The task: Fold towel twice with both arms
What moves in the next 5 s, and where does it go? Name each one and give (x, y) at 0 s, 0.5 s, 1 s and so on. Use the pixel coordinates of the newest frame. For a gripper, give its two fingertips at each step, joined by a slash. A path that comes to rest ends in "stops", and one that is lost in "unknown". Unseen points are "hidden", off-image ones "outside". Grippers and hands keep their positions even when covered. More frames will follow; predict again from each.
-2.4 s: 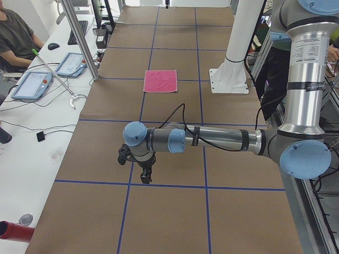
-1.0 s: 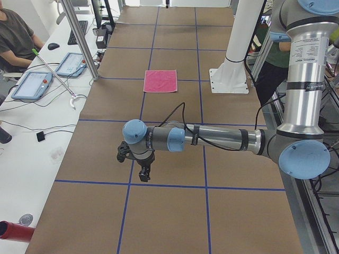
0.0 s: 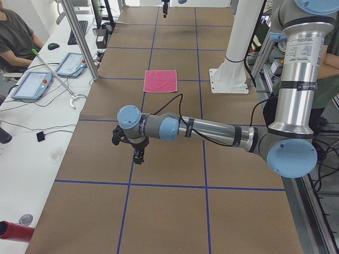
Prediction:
robot's left gripper: (142, 161)/(147, 144) (138, 149)/(142, 132) (139, 129)/(140, 114) (142, 119)/(141, 105) (145, 116)/(143, 102) (145, 116)/(143, 102) (145, 116)/(143, 103) (145, 117)/(143, 103) (146, 117)/(143, 104) (145, 115)/(143, 102) (150, 98)/(146, 87)
robot's right gripper: (165, 19)/(166, 16) (160, 35)/(164, 32) (161, 50)/(166, 49) (164, 62)/(171, 60) (167, 68)/(174, 66) (169, 70)/(175, 68) (171, 71)/(176, 70) (172, 72)/(176, 70) (174, 71)/(175, 71) (174, 71)/(174, 71) (175, 69)/(175, 69)

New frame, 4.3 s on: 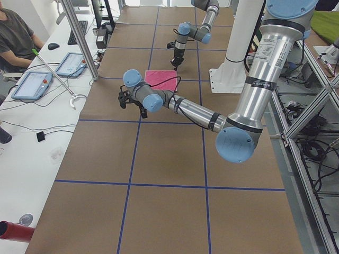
robot's left gripper: (145, 117)/(143, 103) (147, 104)/(144, 92) (160, 91)/(155, 80) (174, 87)/(168, 78) (178, 90)/(172, 81) (178, 91)/(173, 82) (177, 92)/(173, 84) (178, 92)/(174, 86) (178, 92)/(175, 87) (178, 91)/(176, 88) (177, 90)/(177, 90)

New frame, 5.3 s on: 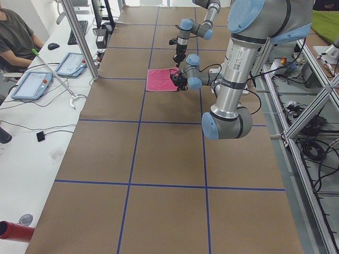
robot's left gripper: (178, 90)/(178, 90) (180, 87)/(180, 87) (181, 86)/(181, 85) (182, 85)/(182, 85) (178, 83)/(178, 83) (166, 83)/(166, 83) (159, 84)/(159, 84) (156, 87)/(156, 87) (154, 86)/(154, 86) stops
robot's right gripper: (177, 68)/(177, 68) (178, 66)/(178, 66) (181, 67)/(181, 67) (182, 67)/(182, 67) (179, 66)/(179, 66) (169, 64)/(170, 64) (163, 65)/(163, 65) (159, 66)/(159, 66) (158, 66)/(158, 66) stops

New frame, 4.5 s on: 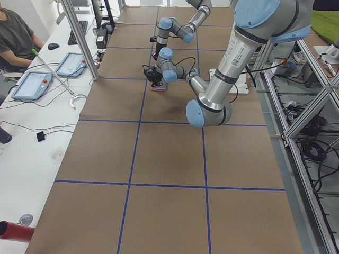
robot's left gripper: (153, 87)/(153, 87) (152, 87)/(152, 87) (153, 89)/(150, 85) (154, 90)/(147, 81) (156, 89)/(149, 79) (162, 89)/(156, 82) (163, 88)/(158, 83) (163, 85)/(158, 79) stops
robot's right gripper: (157, 66)/(157, 66) (156, 66)/(156, 66) (155, 66)/(156, 65) (152, 65)/(158, 64) (151, 63)/(160, 62) (151, 63)/(160, 62) (151, 63)/(160, 62) (155, 65)/(165, 64) (162, 70)/(171, 69) (163, 71)/(171, 70) (165, 71)/(169, 71)

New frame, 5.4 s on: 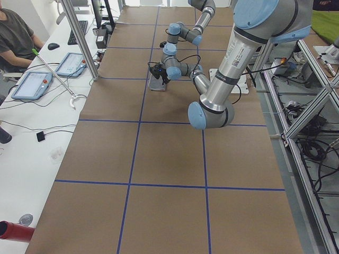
pink and grey towel: (158, 80) (163, 78) (170, 78) (178, 78) (181, 78) (181, 78) (181, 78) (181, 78) (181, 78) (176, 79) (170, 81)
robot's left gripper: (163, 85)/(157, 79) (163, 84)/(158, 78) (166, 84)/(160, 77) (167, 85)/(162, 79) (174, 88)/(169, 82) (174, 89)/(170, 84) (173, 90)/(170, 86) (173, 89)/(170, 86) (172, 88)/(171, 87) (168, 84)/(168, 84) (156, 82)/(156, 82)
robot's right gripper: (166, 71)/(167, 71) (171, 66)/(171, 66) (184, 69)/(185, 69) (190, 71)/(192, 70) (180, 65)/(189, 64) (178, 64)/(188, 63) (177, 63)/(187, 62) (178, 63)/(187, 62) (178, 63)/(187, 62) (175, 61)/(184, 60) (169, 54)/(179, 54)

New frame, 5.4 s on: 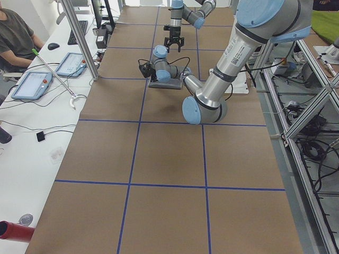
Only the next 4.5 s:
robot's left gripper: (151, 81)/(149, 78) (159, 87)/(154, 78) (174, 89)/(169, 81) (182, 90)/(178, 83) (183, 89)/(180, 85) (180, 86)/(180, 86) (180, 84)/(180, 84) (181, 88)/(178, 83) (180, 90)/(177, 84) (179, 89)/(178, 87)
robot's right gripper: (168, 54)/(178, 53) (165, 53)/(175, 52) (162, 51)/(171, 50) stops

